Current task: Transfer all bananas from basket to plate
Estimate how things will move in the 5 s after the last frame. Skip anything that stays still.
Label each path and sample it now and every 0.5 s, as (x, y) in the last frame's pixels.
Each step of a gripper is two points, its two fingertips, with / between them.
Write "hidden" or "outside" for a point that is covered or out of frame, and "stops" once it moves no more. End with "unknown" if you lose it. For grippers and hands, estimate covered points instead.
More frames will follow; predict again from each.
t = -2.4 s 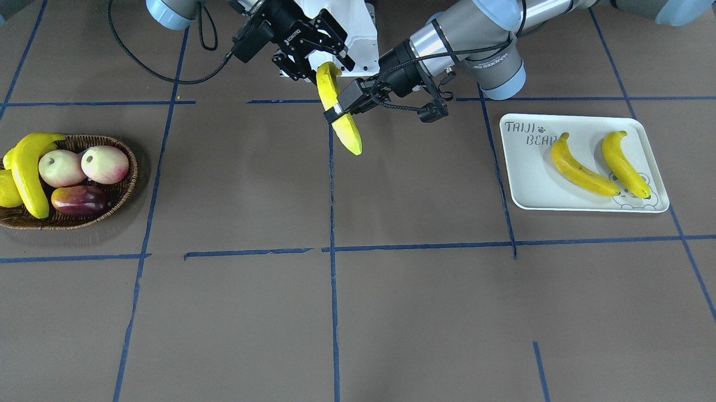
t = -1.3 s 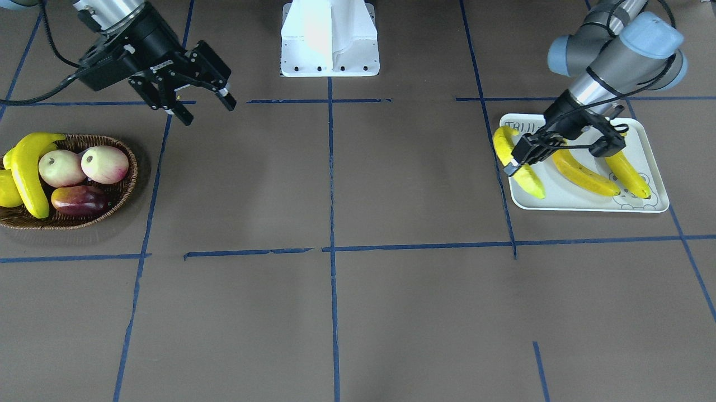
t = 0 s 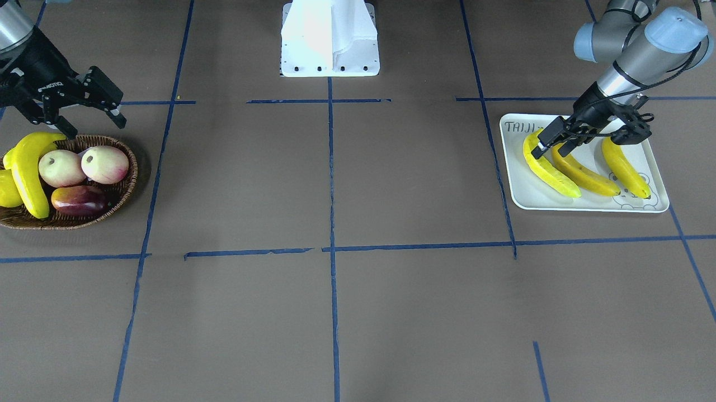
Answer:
thick yellow banana: (29, 172) (29, 172) (29, 172) (29, 172) (29, 172) (40, 173) (85, 176) (130, 179) (210, 168) (301, 143) (326, 128)
robot's left gripper: (559, 155)/(534, 157) (537, 152)/(510, 154) (529, 152)/(501, 155) (524, 155)/(497, 158) (522, 157)/(494, 160) (519, 162)/(491, 165) (518, 165)/(490, 168) (511, 166)/(483, 168) (486, 160)/(460, 163) (426, 148)/(402, 153) (370, 133)/(343, 137)
robot's right gripper: (123, 126)/(78, 136) (65, 120)/(20, 129) (49, 135)/(10, 138) (47, 148)/(11, 148) (47, 157)/(14, 156) (37, 157)/(22, 157) (17, 143)/(1, 145) (84, 157)/(69, 161) (223, 151)/(209, 155) (321, 116)/(305, 122) (336, 105)/(321, 111)

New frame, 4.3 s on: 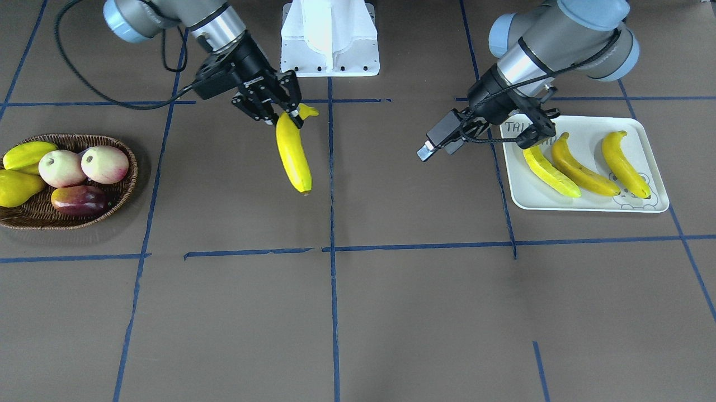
thick yellow banana: (293, 147) (318, 133) (330, 126) (334, 123) (343, 123) (362, 128) (381, 133) (461, 136) (570, 137) (574, 138) (578, 139)
robot's left gripper: (448, 152)/(424, 158) (382, 137)/(356, 142) (361, 130)/(334, 135) (350, 126)/(324, 130) (343, 131)/(328, 134) (347, 138)/(337, 139) (376, 147)/(366, 150) (489, 160)/(479, 162) (581, 151)/(570, 153) (612, 159)/(602, 161) (621, 162)/(601, 166)
robot's right gripper: (299, 128)/(284, 133) (335, 106)/(320, 112) (339, 103)/(324, 109) (342, 99)/(326, 106) (343, 96)/(327, 103) (351, 81)/(316, 97) (345, 69)/(308, 89) (276, 99)/(238, 116) (236, 114)/(196, 130) (233, 116)/(193, 131) (231, 117)/(191, 132)

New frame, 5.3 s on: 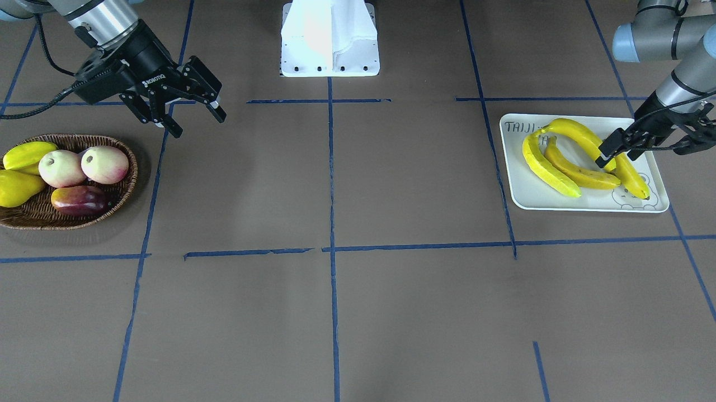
robot's left gripper: (628, 159)/(598, 165) (632, 162)/(602, 167) (696, 166)/(656, 167) outside outside outside outside stops
robot's right gripper: (223, 120)/(183, 135) (151, 146)/(107, 160) (6, 173)/outside outside outside outside outside outside outside stops

